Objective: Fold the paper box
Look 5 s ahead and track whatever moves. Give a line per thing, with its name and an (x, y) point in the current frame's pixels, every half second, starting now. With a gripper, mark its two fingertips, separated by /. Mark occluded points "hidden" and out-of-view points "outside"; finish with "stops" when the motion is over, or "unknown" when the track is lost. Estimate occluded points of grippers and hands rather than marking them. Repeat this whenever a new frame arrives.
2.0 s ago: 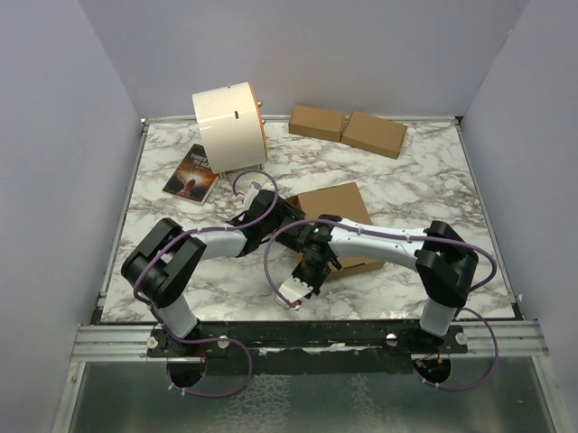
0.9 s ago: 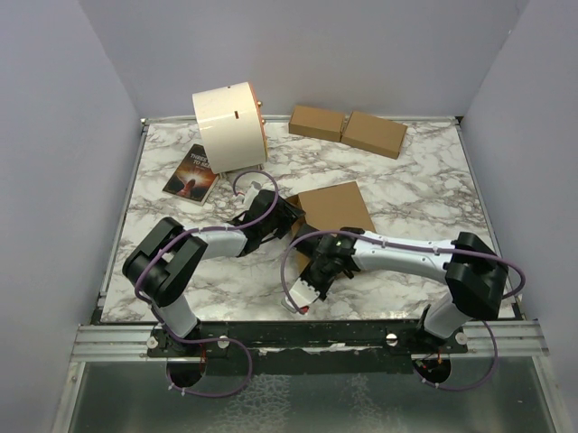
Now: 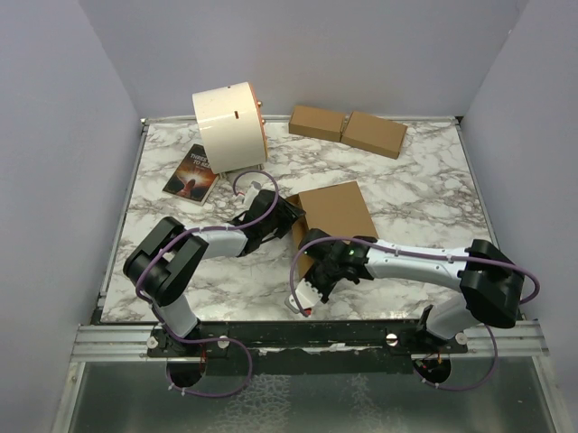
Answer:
robot's left gripper: (295, 224)/(303, 214) (295, 223)/(303, 213) (296, 223)/(304, 213) (296, 223)/(304, 213) (296, 225)/(305, 213) (288, 236)/(301, 222) (281, 230)/(298, 232) (298, 262)/(309, 282) (314, 266)/(322, 287) (322, 274)/(327, 285) (325, 278)/(326, 282)
robot's right gripper: (311, 280)/(309, 278) (310, 279)/(308, 277) (312, 278)/(308, 273) (317, 281)/(305, 266) (339, 243)/(338, 221) (362, 229)/(368, 214) (374, 219)/(385, 212) (373, 223)/(379, 221) stops

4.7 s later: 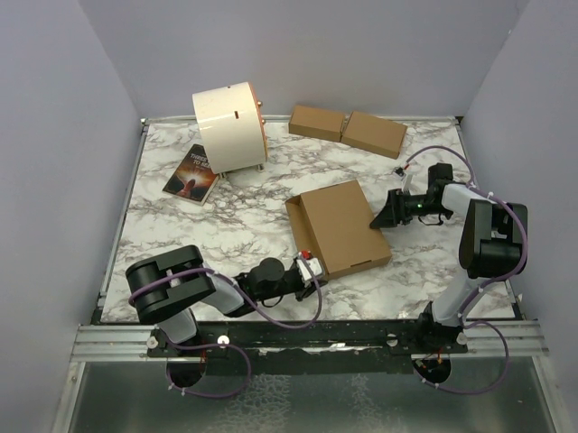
robot's left gripper: (325, 275)/(328, 282) (324, 279)/(326, 283) (324, 280)/(325, 282) (324, 279)/(324, 279) (323, 278)/(323, 278) (324, 276)/(324, 276) (322, 275)/(322, 275) stops

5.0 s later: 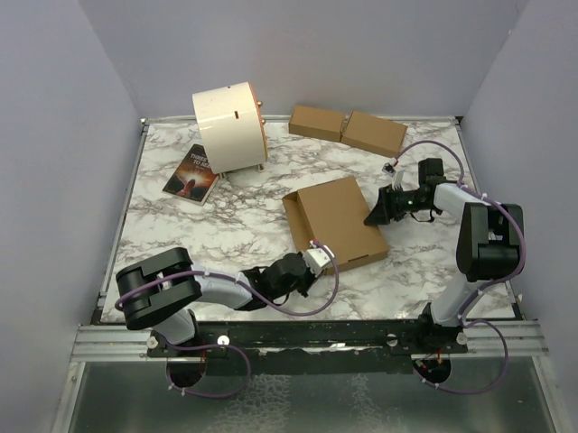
robot's left gripper: (320, 272)/(320, 273) (315, 273)/(315, 273) (313, 274)/(314, 274) (314, 274)/(314, 274) (318, 275)/(318, 275) (321, 270)/(325, 276) (297, 243)/(316, 261) (268, 227)/(287, 220) (282, 218)/(297, 209) (292, 208)/(303, 200) (298, 197)/(308, 193)

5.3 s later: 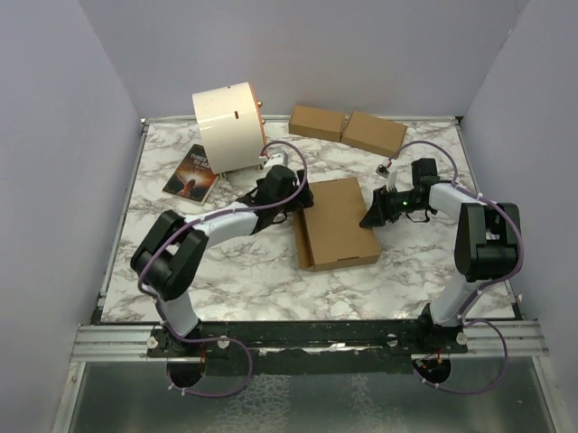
robot's left gripper: (283, 200)/(310, 195) (266, 226)/(290, 224) (289, 256)/(311, 252) (304, 255)/(315, 252) (312, 251)/(316, 250) (273, 218)/(292, 212) (288, 198)/(304, 193) (300, 187)/(301, 187) (286, 195)/(300, 193) (296, 238)/(310, 237) (307, 233)/(310, 233)

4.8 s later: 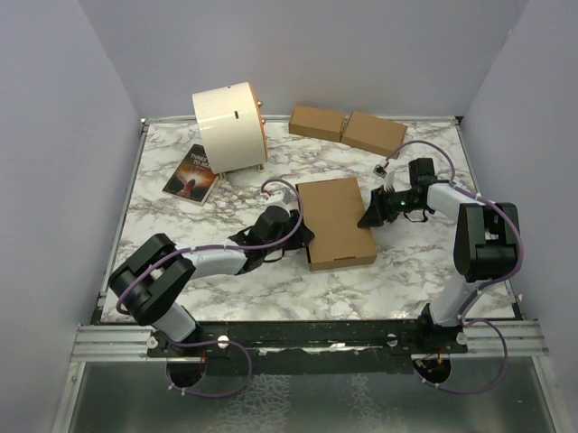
robot's left gripper: (303, 235)/(312, 234) (304, 233)/(312, 233) (290, 231)/(303, 232) (284, 256)/(284, 256) (310, 266)/(311, 266) (312, 268)/(312, 268) (305, 259)/(306, 259) (274, 218)/(279, 218) (299, 195)/(300, 195) (287, 198)/(290, 199) (265, 216)/(288, 219)
robot's right gripper: (359, 225)/(365, 221) (359, 225)/(366, 221) (364, 222)/(374, 215) (382, 217)/(385, 214) (377, 250)/(378, 249) (375, 249)/(376, 248) (375, 250)/(377, 248) (373, 221)/(377, 216) (363, 198)/(366, 196) (378, 191)/(387, 185) (363, 205)/(375, 200)

